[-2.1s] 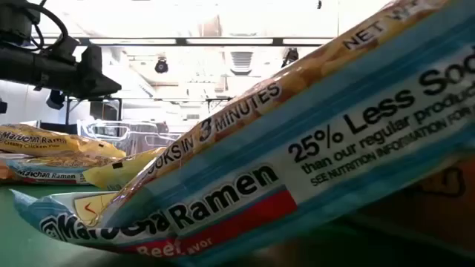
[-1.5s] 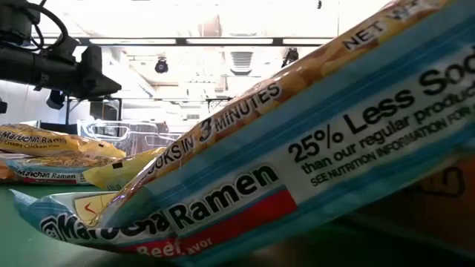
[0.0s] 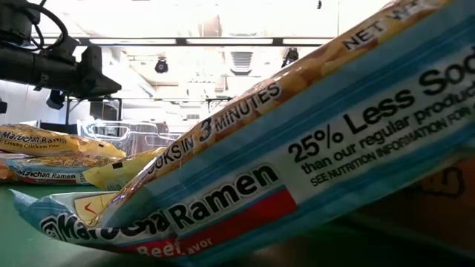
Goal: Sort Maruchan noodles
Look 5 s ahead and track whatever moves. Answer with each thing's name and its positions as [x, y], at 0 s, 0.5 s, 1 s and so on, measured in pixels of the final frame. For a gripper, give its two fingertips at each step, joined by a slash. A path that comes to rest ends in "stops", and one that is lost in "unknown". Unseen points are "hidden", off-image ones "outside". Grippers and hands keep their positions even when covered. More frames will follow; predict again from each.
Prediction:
robot's left gripper: [118, 89]/[121, 87] [118, 89]/[121, 87] [118, 89]/[121, 87] [118, 89]/[121, 87] [118, 89]/[121, 87] [118, 90]/[121, 88] [118, 88]/[121, 86] [118, 88]/[121, 85] [122, 86]/[124, 83] [123, 86]/[124, 82] [123, 80]/[124, 76]

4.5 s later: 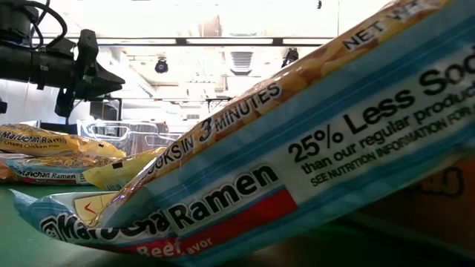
robot's left gripper: [123, 86]/[124, 82] [123, 80]/[124, 76] [120, 64]/[122, 60] [120, 45]/[122, 41] [135, 50]/[138, 47] [146, 44]/[149, 40] [146, 44]/[149, 41] [146, 45]/[150, 41] [146, 45]/[150, 42] [147, 46]/[150, 43] [158, 52]/[161, 48]
robot's right gripper: [408, 113]/[416, 109] [408, 113]/[416, 109] [408, 113]/[416, 109] [408, 113]/[416, 109] [408, 112]/[416, 110] [406, 105]/[413, 110] [390, 94]/[395, 101] [357, 70]/[358, 80] [356, 71]/[357, 80] [355, 62]/[355, 72] [350, 44]/[349, 55]

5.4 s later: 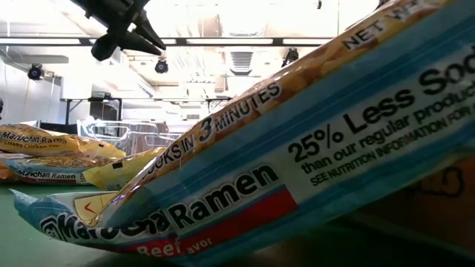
yellow Maruchan ramen packet: [140, 171] [140, 171] [140, 171] [140, 171] [140, 171] [140, 171] [140, 171] [135, 171] [133, 171] [124, 172] [118, 173]
robot's left gripper: [163, 54]/[166, 50] [174, 68]/[177, 64] [185, 78]/[188, 73] [199, 111]/[203, 107] [209, 124]/[213, 120] [214, 136]/[219, 134] [219, 150]/[223, 148] [218, 163]/[222, 161] [216, 165]/[221, 163] [212, 169]/[217, 167] [207, 172]/[212, 171]
robot's right gripper: [337, 64]/[338, 75] [314, 76]/[318, 86] [296, 87]/[302, 98] [284, 119]/[292, 130] [266, 115]/[277, 129] [262, 120]/[283, 140] [261, 150]/[284, 169] [275, 144]/[298, 161] [271, 150]/[292, 164] [256, 172]/[277, 187] [245, 162]/[265, 178]

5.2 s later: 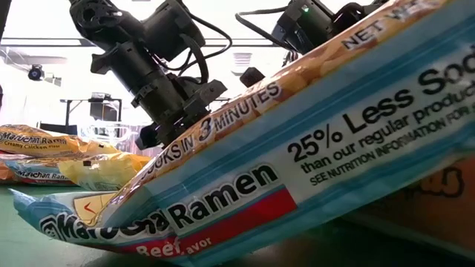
yellow Maruchan ramen packet: [117, 173] [114, 173] [111, 174] [111, 174] [111, 174] [109, 174] [107, 174] [106, 174] [106, 174] [104, 174] [102, 174]
robot's left gripper: [206, 173]/[211, 172] [204, 175]/[208, 173] [203, 175]/[207, 174] [205, 173]/[209, 172] [207, 156]/[212, 154] [205, 163]/[209, 161] [194, 183]/[199, 182] [194, 184]/[198, 183] [193, 185]/[198, 183] [189, 188]/[193, 187] [189, 188]/[193, 187]
robot's right gripper: [242, 159]/[261, 175] [240, 170]/[259, 187] [238, 169]/[254, 183] [239, 166]/[253, 179] [242, 170]/[257, 183] [244, 171]/[258, 183] [246, 150]/[260, 163] [248, 157]/[268, 174] [238, 155]/[258, 172] [222, 164]/[240, 183] [213, 162]/[231, 183]

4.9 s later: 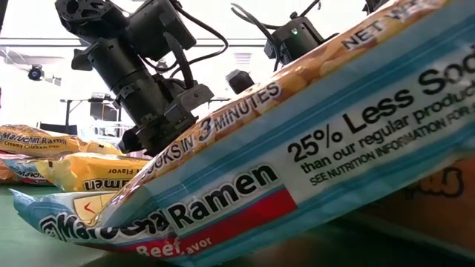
robot's left gripper: [188, 188]/[193, 187] [192, 184]/[196, 183] [196, 167]/[200, 165] [198, 123]/[202, 120] [194, 82]/[197, 78] [197, 81]/[200, 76] [198, 81]/[202, 77] [196, 78]/[200, 75] [195, 76]/[200, 73] [194, 86]/[198, 83] [194, 91]/[198, 89]
robot's right gripper: [214, 162]/[231, 184] [212, 161]/[228, 180] [213, 160]/[225, 174] [219, 145]/[229, 159] [241, 95]/[249, 109] [304, 73]/[310, 82] [340, 82]/[340, 84] [361, 111]/[356, 111] [363, 139]/[358, 139] [351, 148]/[347, 148] [343, 147]/[341, 147]

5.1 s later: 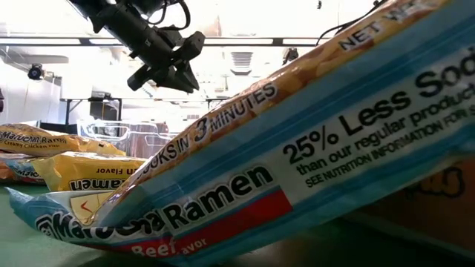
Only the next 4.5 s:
robot's left gripper: [194, 91]/[198, 89] [194, 91]/[198, 89] [195, 91]/[198, 89] [199, 92]/[203, 89] [222, 103]/[226, 98] [228, 100]/[233, 93] [236, 92]/[240, 83] [268, 125]/[274, 116] [260, 159]/[266, 151] [248, 177]/[255, 171]
robot's right gripper: [343, 147]/[341, 147] [341, 146]/[339, 144] [332, 134]/[331, 132] [328, 118]/[332, 119] [325, 103]/[328, 107] [325, 79]/[328, 85] [342, 82]/[347, 91] [374, 114]/[382, 122] [371, 125]/[380, 134] [360, 145]/[374, 157]

